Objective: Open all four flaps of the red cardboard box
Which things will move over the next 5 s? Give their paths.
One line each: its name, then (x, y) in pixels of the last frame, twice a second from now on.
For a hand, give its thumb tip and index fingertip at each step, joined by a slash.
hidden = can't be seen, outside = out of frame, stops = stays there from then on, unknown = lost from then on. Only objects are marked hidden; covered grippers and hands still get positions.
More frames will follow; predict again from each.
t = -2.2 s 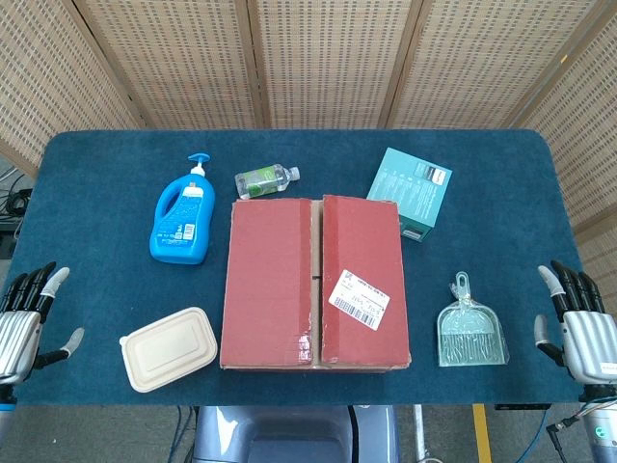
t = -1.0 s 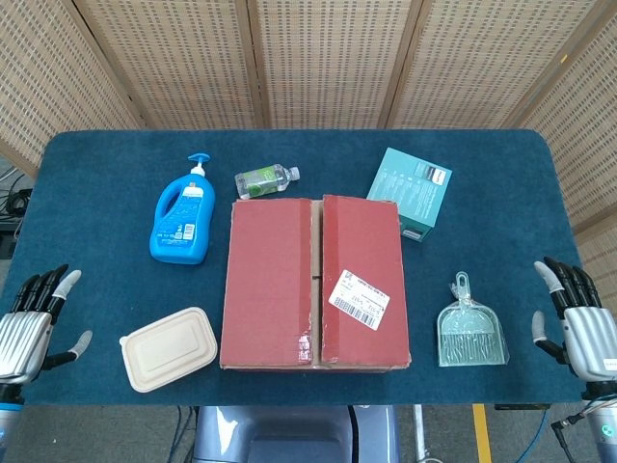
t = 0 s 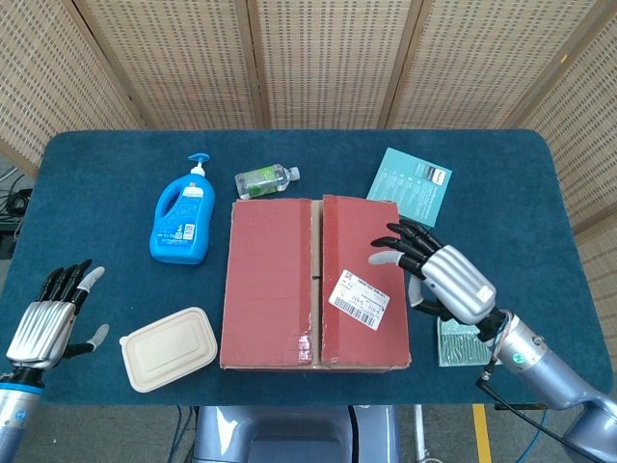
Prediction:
red cardboard box: (316, 284) (316, 284) (316, 284) (316, 284) (316, 284) (317, 284) (317, 283) (316, 283) (316, 284) (332, 283) (357, 286)
right robot hand: (414, 280)/(371, 259) (371, 283)/(333, 275) (348, 286)/(317, 280) (341, 287)/(314, 283) (339, 287)/(317, 285) (344, 287)/(324, 286) (351, 281)/(332, 280) (371, 266)/(351, 264) (400, 250)/(380, 247) (439, 234)/(418, 227) (475, 232)/(455, 227)

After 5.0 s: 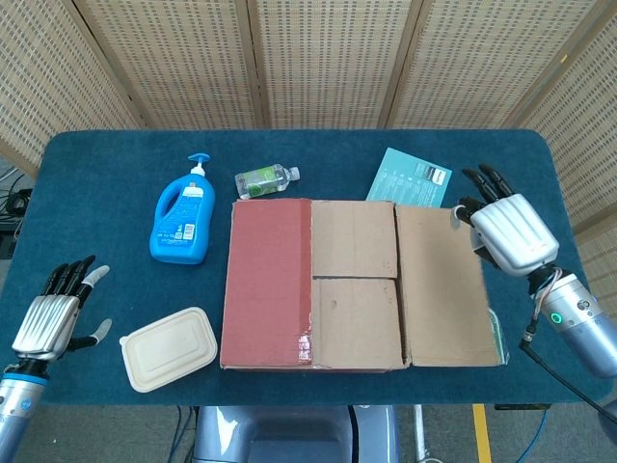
red cardboard box: (357, 286) (338, 287) stops
left robot hand: (110, 320)/(108, 267) (120, 311)/(125, 258) (147, 292)/(170, 246) (195, 279)/(240, 248) (256, 285)/(295, 272) (290, 288)/(318, 286) (308, 291)/(329, 291) (302, 287)/(315, 281) (291, 277)/(305, 270) (258, 262)/(275, 257) (220, 247)/(240, 245)
right robot hand: (475, 232)/(455, 227) (484, 240)/(460, 211) (495, 259)/(478, 214) (502, 276)/(488, 230) (505, 281)/(492, 235) (507, 282)/(495, 236) (510, 284)/(498, 237) (513, 284)/(503, 236) (511, 281)/(500, 234) stops

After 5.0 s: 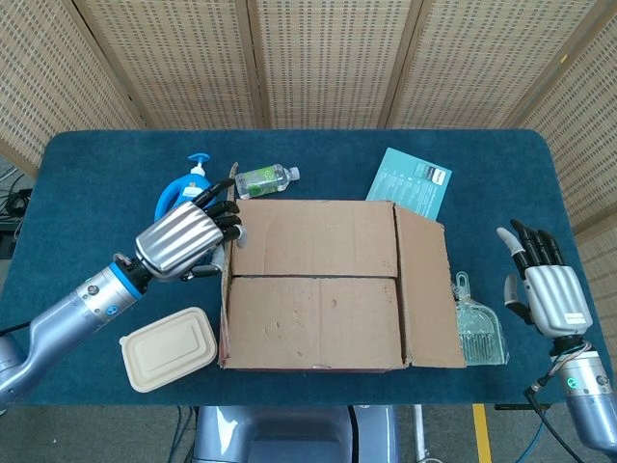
red cardboard box: (337, 286) (312, 285) (305, 287) (315, 287) (315, 287) (315, 287) (315, 287) (315, 286) (315, 284) (315, 280) (315, 275)
left robot hand: (220, 247)/(240, 245) (176, 245)/(198, 242) (171, 258)/(187, 237) (213, 279)/(220, 220) (229, 280)/(245, 218) (242, 280)/(265, 217) (248, 277)/(269, 213) (250, 272)/(269, 206) (248, 254)/(264, 185) (248, 223)/(261, 152) (250, 184)/(261, 114)
right robot hand: (510, 276)/(498, 230) (507, 275)/(496, 229) (506, 277)/(495, 230) (509, 279)/(498, 232) (512, 279)/(501, 232) (517, 279)/(507, 232) (524, 279)/(515, 231) (526, 279)/(518, 231) stops

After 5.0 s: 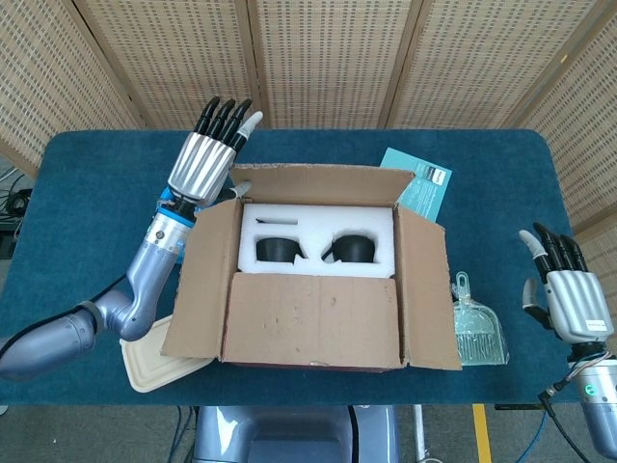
red cardboard box: (315, 275) (315, 260) (315, 273) stops
left robot hand: (250, 184)/(261, 114) (238, 164)/(246, 95) (240, 188)/(247, 127) (232, 234)/(243, 196) (243, 259)/(246, 243) (251, 281)/(253, 263) (258, 289)/(258, 270) (260, 289)/(258, 269) (259, 289)/(259, 273) (253, 287)/(259, 276) (246, 311)/(260, 301)
right robot hand: (529, 281)/(522, 231) (532, 282)/(524, 232) (528, 282)/(519, 234) (528, 284)/(519, 236) (530, 286)/(523, 237) (535, 287)/(528, 238) (539, 287)/(532, 239) (541, 287)/(534, 239) (541, 287)/(534, 238) (538, 286)/(532, 237) (536, 286)/(529, 237)

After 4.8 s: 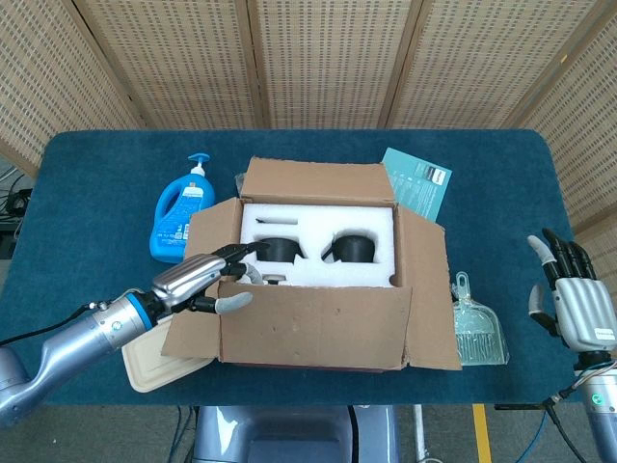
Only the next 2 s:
red cardboard box: (315, 273) (315, 273) (315, 282) (314, 307) (314, 301)
left robot hand: (251, 295)/(260, 285) (238, 336)/(259, 326) (225, 377)/(249, 368) (218, 383)/(240, 364) (209, 350)/(229, 309)

